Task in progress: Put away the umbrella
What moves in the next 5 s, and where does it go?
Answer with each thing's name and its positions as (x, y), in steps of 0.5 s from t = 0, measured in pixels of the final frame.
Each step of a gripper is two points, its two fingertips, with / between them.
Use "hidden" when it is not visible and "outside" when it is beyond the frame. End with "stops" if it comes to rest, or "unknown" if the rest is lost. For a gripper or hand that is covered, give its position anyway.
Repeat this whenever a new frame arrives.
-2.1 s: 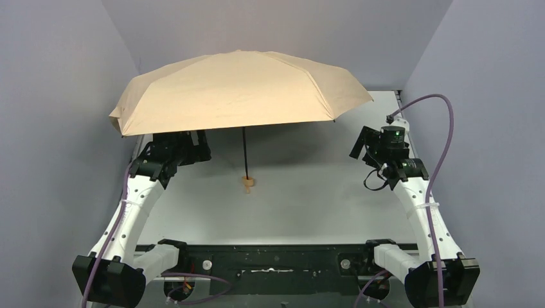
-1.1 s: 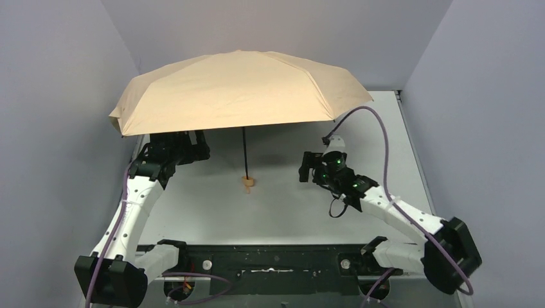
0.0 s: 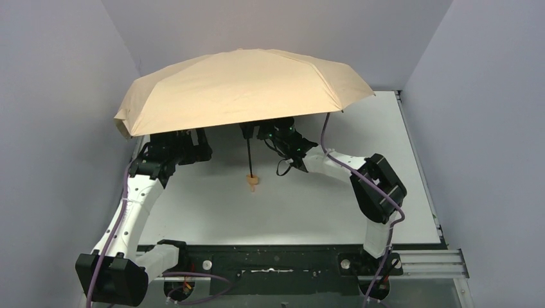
beige folding umbrella: (244, 99) (245, 94) (245, 90) (245, 84) (246, 70) (249, 59) (239, 56) (234, 59) (231, 63) (230, 63) (241, 65)
robot's left gripper: (188, 153)/(211, 150) (190, 153)/(213, 151) (191, 153)/(213, 150) (191, 151)/(212, 145) (205, 138)/(223, 133) (226, 127)/(242, 127) (246, 97)/(254, 101) (260, 96)/(261, 96) (252, 96)/(252, 96) (243, 96)/(243, 97) (236, 100)/(237, 100)
robot's right gripper: (241, 122)/(261, 119) (233, 99)/(250, 97) (234, 90)/(243, 90) (238, 90)/(239, 90) (240, 78)/(241, 79) (242, 71)/(243, 71) (237, 69)/(238, 69) (238, 68)/(238, 68) (253, 77)/(258, 78) (256, 102)/(270, 101) (268, 109)/(288, 106)

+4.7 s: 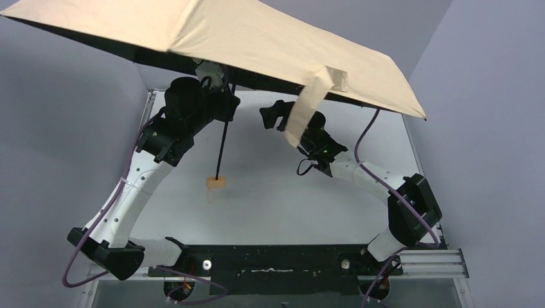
beige folding umbrella: (228, 58) (252, 71) (257, 83) (261, 89) (266, 95) (266, 97) (265, 97) (265, 99) (268, 106) (275, 103) (282, 105)
robot's left gripper: (238, 98)/(239, 98) (239, 110)/(240, 111) (246, 123)/(247, 124) (253, 135)/(254, 135) (260, 141)/(261, 141) (262, 142)/(263, 142) (262, 142)/(263, 142) (262, 142)/(263, 142) (259, 142)/(260, 143) (262, 137)/(263, 138) (267, 140)/(268, 141)
robot's right gripper: (261, 109)/(278, 106) (269, 103)/(287, 103) (265, 103)/(278, 109) (262, 105)/(273, 112) (264, 97)/(274, 104) (267, 85)/(275, 92) (265, 88)/(269, 92) (265, 86)/(269, 90) (261, 93)/(262, 94) (265, 98)/(267, 99) (275, 101)/(277, 103)

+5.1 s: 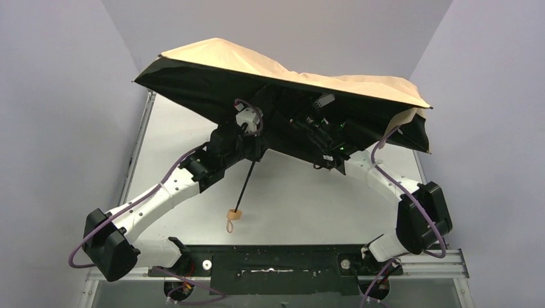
beige folding umbrella: (284, 107) (295, 104) (311, 94) (317, 92) (327, 88) (308, 112) (290, 114) (273, 102) (255, 101) (255, 135) (263, 139)
robot's left gripper: (267, 143)/(269, 144) (257, 155)/(273, 162) (254, 188)/(270, 197) (262, 198)/(265, 200) (254, 192)/(258, 195) (263, 161)/(267, 164) (262, 149)/(267, 151) (251, 136)/(256, 138) (214, 148)/(221, 150) (232, 181)/(237, 182) (245, 173)/(250, 174)
robot's right gripper: (275, 103)/(276, 105) (289, 95)/(290, 97) (301, 88)/(302, 90) (303, 88)/(304, 90) (304, 100)/(306, 102) (274, 140)/(276, 142) (265, 140)/(267, 142) (252, 125)/(255, 126) (216, 136)/(218, 137) (237, 170)/(239, 171) (250, 163)/(256, 167)

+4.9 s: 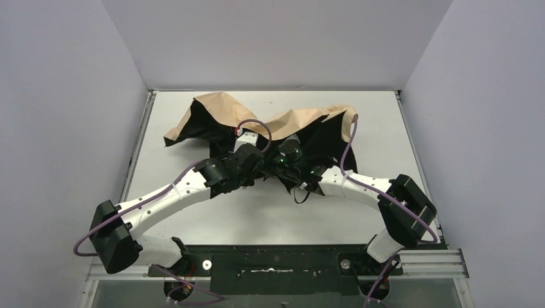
beige folding umbrella: (263, 139) (262, 138) (259, 148) (259, 151) (259, 151) (259, 151) (262, 151) (269, 157) (271, 163) stops
robot's left gripper: (244, 174)/(249, 175) (246, 169)/(251, 169) (242, 169)/(258, 171) (238, 174)/(255, 179) (195, 123)/(213, 121) (181, 135)/(194, 131) (215, 150)/(225, 149) (251, 151)/(260, 152) (262, 154)/(269, 155) (221, 129)/(233, 128) (222, 119)/(222, 119)
robot's right gripper: (248, 163)/(251, 165) (274, 178)/(289, 183) (306, 184)/(324, 188) (319, 146)/(339, 147) (339, 133)/(353, 135) (345, 130)/(355, 131) (319, 152)/(326, 151) (289, 161)/(296, 162) (280, 166)/(290, 169) (317, 160)/(330, 162) (326, 192)/(327, 192)

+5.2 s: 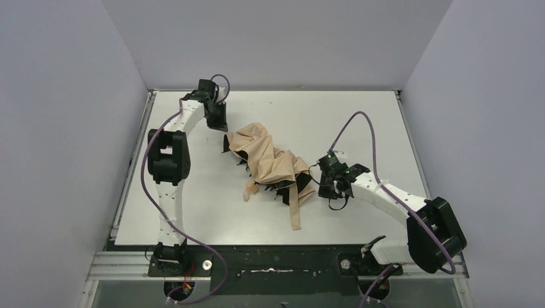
beige folding umbrella: (269, 164) (269, 164) (269, 165) (276, 168) (284, 176) (284, 176) (285, 176) (289, 172) (290, 164) (290, 156) (290, 154)
robot's left gripper: (228, 130)/(228, 130) (235, 142)/(235, 142) (258, 167)/(258, 167) (277, 168)/(277, 168) (265, 134)/(266, 134) (240, 179)/(240, 179) (256, 180)/(256, 180) (262, 171)/(262, 171) (263, 150)/(263, 150) (244, 163)/(251, 163) (278, 198)/(291, 203)
robot's right gripper: (321, 196)/(321, 196) (306, 196)/(307, 196) (280, 183)/(280, 183) (277, 191)/(279, 191) (320, 184)/(333, 186) (330, 173)/(340, 174) (313, 172)/(318, 173) (308, 172)/(312, 173) (308, 156)/(312, 157) (320, 156)/(330, 158) (323, 167)/(335, 170)

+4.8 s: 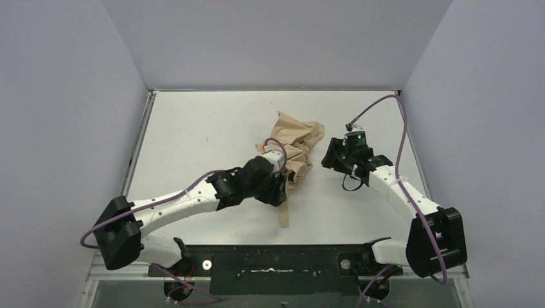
beige folding umbrella: (290, 154) (290, 154) (290, 154) (290, 155) (290, 157) (289, 159) (288, 162) (288, 166) stops
robot's left gripper: (275, 193)/(285, 197) (277, 201)/(290, 205) (287, 195)/(287, 195) (292, 192)/(292, 192) (287, 234)/(287, 234) (282, 247)/(282, 247) (279, 250)/(279, 250) (275, 255)/(276, 257) (273, 236)/(279, 243) (266, 196)/(275, 201) (260, 176)/(269, 177)
robot's right gripper: (323, 163)/(334, 166) (324, 166)/(337, 170) (325, 168)/(337, 172) (323, 168)/(335, 171) (304, 182)/(310, 182) (289, 192)/(292, 192) (288, 198)/(291, 198) (293, 202)/(296, 203) (300, 201)/(305, 202) (304, 200)/(315, 201) (301, 197)/(313, 199)

